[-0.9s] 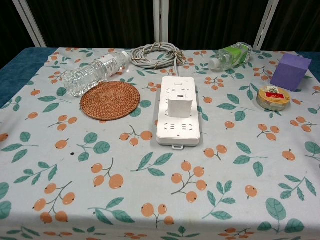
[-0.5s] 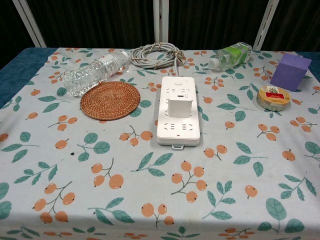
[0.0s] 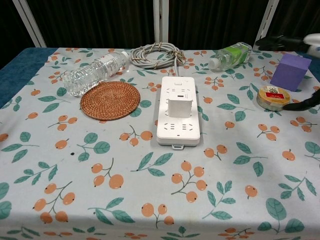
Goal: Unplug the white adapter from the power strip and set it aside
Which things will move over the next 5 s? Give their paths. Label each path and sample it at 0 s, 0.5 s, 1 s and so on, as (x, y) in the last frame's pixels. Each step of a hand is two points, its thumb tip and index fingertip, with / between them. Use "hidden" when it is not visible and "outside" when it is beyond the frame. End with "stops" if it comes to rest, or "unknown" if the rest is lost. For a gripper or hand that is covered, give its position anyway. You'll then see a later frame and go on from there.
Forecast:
white adapter: (180, 104) (180, 104) (169, 104) (162, 104) (162, 104) (162, 104) (162, 104) (162, 104) (162, 104) (162, 103) (162, 98)
white power strip: (178, 112) (178, 112) (169, 111) (163, 111) stops
left robot hand: outside outside outside (61, 130)/(92, 101) (114, 146)/(145, 121) (138, 151)/(163, 128) (142, 151)/(166, 127) (143, 149)/(166, 127) stops
right robot hand: (283, 107)/(256, 43) (223, 119)/(201, 63) (188, 121)/(167, 66) (200, 90)/(162, 36) (194, 83)/(141, 44) (191, 107)/(142, 76) (182, 113)/(142, 94) (174, 111)/(146, 100) (173, 113)/(149, 104) (172, 112)/(149, 102) (172, 108)/(149, 97)

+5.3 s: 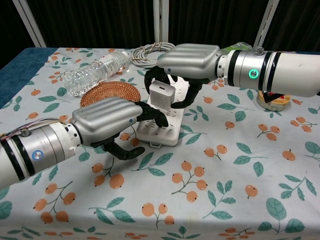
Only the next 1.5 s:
white adapter: (162, 95) (193, 68) (221, 94) (223, 98)
left robot hand: (145, 149)/(167, 126) (136, 132)/(160, 107) (113, 91)/(135, 61) outside
right robot hand: (171, 106)/(150, 93) (201, 80)/(179, 62) (240, 97)/(215, 74) (279, 78)/(250, 36)

